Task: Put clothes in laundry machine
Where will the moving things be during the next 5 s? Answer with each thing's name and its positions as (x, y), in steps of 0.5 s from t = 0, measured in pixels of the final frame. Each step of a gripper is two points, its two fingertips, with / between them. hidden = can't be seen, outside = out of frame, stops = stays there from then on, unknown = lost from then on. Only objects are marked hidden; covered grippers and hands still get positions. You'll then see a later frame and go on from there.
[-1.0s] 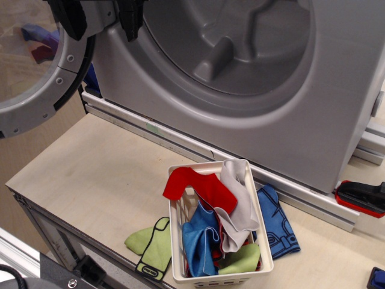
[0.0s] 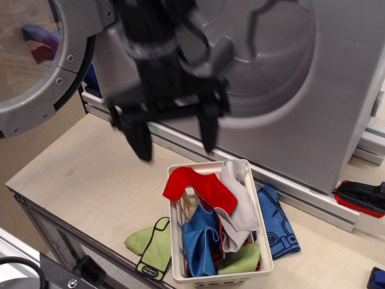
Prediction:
plain blue cloth: (200, 241) (200, 241) (200, 241) (203, 243) (204, 244) (189, 221) (186, 163) (180, 103) (173, 43) (174, 43) (186, 45)
light grey cloth: (238, 207) (238, 207) (238, 207) (239, 212) (238, 219) (225, 200) (229, 144) (222, 88) (215, 31) (212, 32) (221, 32)
red cloth: (203, 191) (203, 191) (203, 191) (203, 195) (202, 199) (189, 171) (182, 105) (184, 56) (186, 7) (185, 12) (198, 13)
white laundry basket: (218, 224) (218, 224) (218, 224) (218, 224) (218, 224) (211, 222) stops
black robot gripper: (147, 161)/(209, 151) (184, 213)/(243, 206) (185, 232)/(241, 226) (190, 241)/(241, 235) (196, 243)/(240, 237) (190, 214)/(212, 209) (187, 151)/(206, 148) (178, 89)/(197, 86) (169, 28)/(188, 24) (171, 30)/(192, 25) (183, 34)/(207, 27)

